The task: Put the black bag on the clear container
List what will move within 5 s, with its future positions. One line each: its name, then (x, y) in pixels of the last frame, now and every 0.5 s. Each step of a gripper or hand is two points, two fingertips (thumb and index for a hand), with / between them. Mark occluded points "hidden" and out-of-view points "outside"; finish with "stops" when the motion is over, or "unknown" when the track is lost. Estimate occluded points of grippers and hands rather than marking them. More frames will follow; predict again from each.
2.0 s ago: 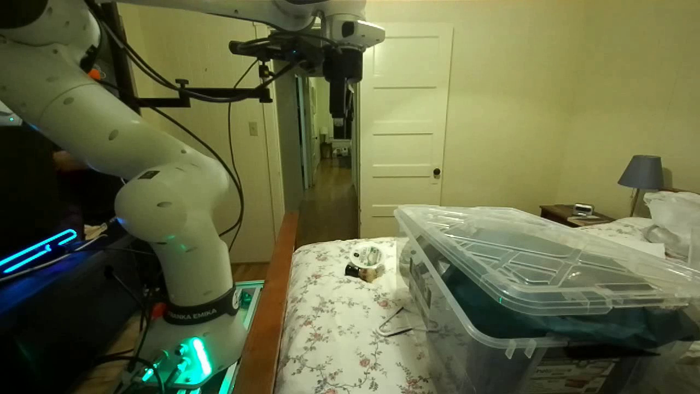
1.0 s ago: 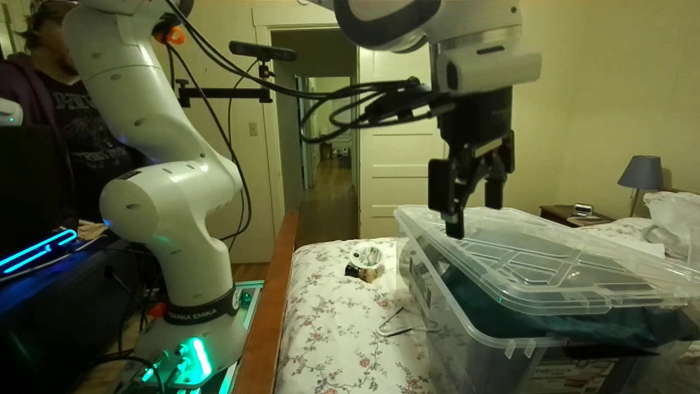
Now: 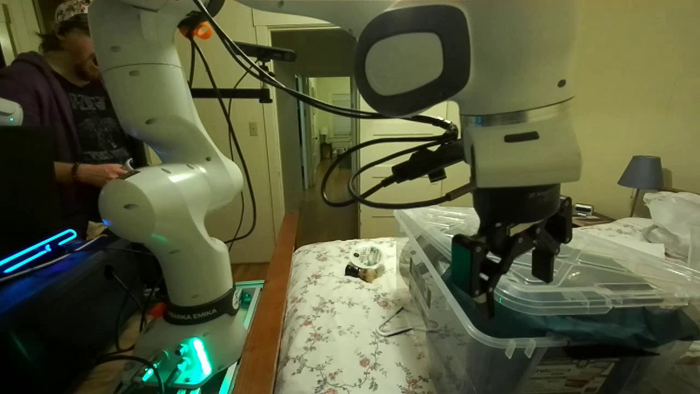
human hand: (127, 167)/(133, 175) (113, 199)/(118, 209) (109, 220)/(112, 232) (108, 219)/(110, 231) (106, 217)/(108, 230) outside outside outside (80, 160)/(89, 178) (89, 158)/(99, 174) (101, 158)/(110, 170)
gripper: (486, 314)/(540, 282) (534, 376)/(612, 351) outside outside outside outside outside outside outside outside outside

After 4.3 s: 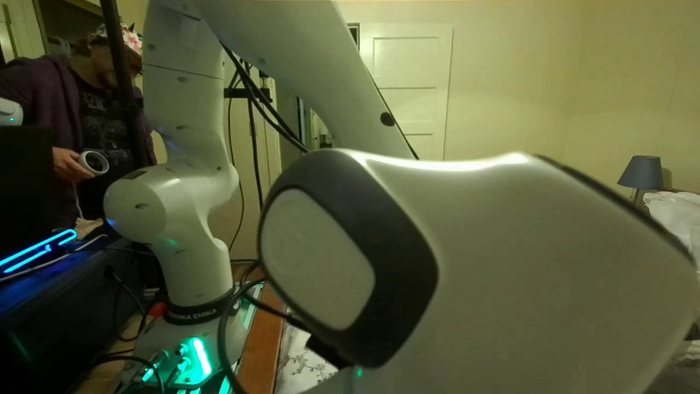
human hand: (84, 159)/(94, 176) (95, 158)/(105, 172) (108, 174)/(116, 185) (113, 202)/(117, 212) (102, 199)/(107, 215) (94, 196)/(101, 213) (98, 216)/(105, 228) (98, 210)/(104, 222) (98, 209)/(104, 223) (100, 224)/(107, 234) (102, 227)/(108, 235)

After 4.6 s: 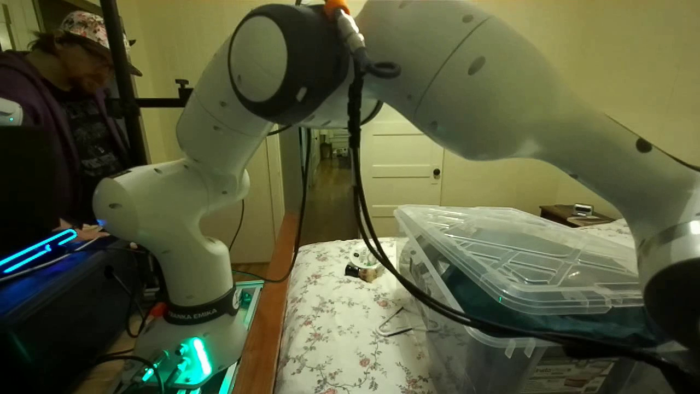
black tote bag: hidden hidden hidden hidden hidden hidden hidden (654, 356) (629, 340) (604, 325) (609, 284)
clear plastic container lid: (542, 258) (542, 258) (542, 258) (542, 258) (542, 258) (542, 258) (542, 258) (543, 258) (546, 255) (550, 252) (553, 247)
human hand: (101, 227)/(107, 235) (103, 227)/(108, 235) (105, 227)/(110, 235) (105, 218)/(109, 227) (100, 190)/(105, 202) (95, 146)/(103, 157) (88, 101)/(98, 112) (79, 70)/(88, 83) (70, 65)/(80, 79) (61, 59)/(73, 76) (50, 50)/(62, 67)

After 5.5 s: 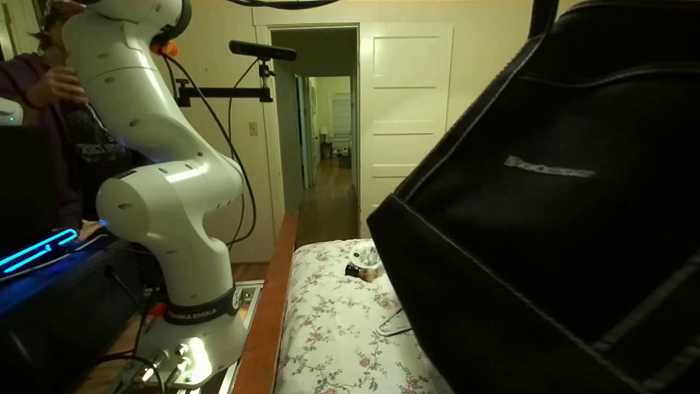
black tote bag: (569, 208) (534, 239) (569, 168) (570, 100) (462, 96) (554, 152) (575, 163) (591, 171) (589, 176) (588, 182) (587, 190)
human hand: (74, 72)/(84, 90) (64, 137)/(69, 151) (85, 118)/(93, 131) (112, 125)/(124, 138) (131, 165)/(138, 175) (133, 168)/(139, 177) (110, 191)/(118, 201) (87, 214)/(96, 226) (86, 222)/(93, 234) stops
gripper: outside outside outside outside outside outside outside outside outside outside (692, 207)/(692, 207)

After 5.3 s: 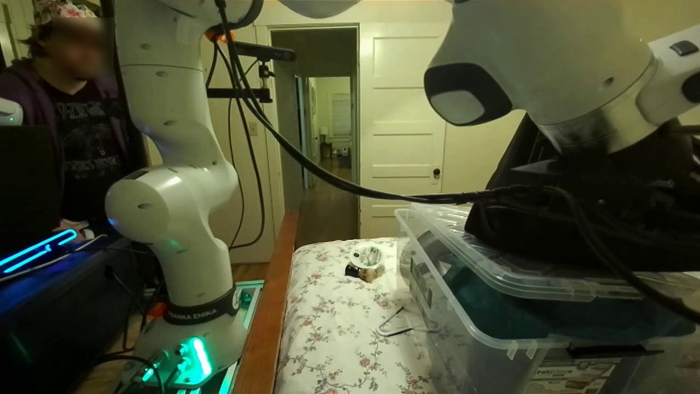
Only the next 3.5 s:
black tote bag: (586, 195) (586, 194) (587, 184) (584, 194) (580, 204) (577, 210) stops
human hand: (85, 225)/(91, 239) (88, 226)/(95, 238) (107, 214)/(109, 232) (106, 199)/(111, 215) (105, 183)/(113, 198) (109, 169)/(120, 182) (111, 163)/(126, 174) (79, 174)/(98, 185)
gripper: (687, 238)/(687, 238) (690, 256)/(690, 256) outside/(683, 154) outside outside (582, 65)/(547, 53) (526, 57)/(493, 49) (529, 57)/(496, 49)

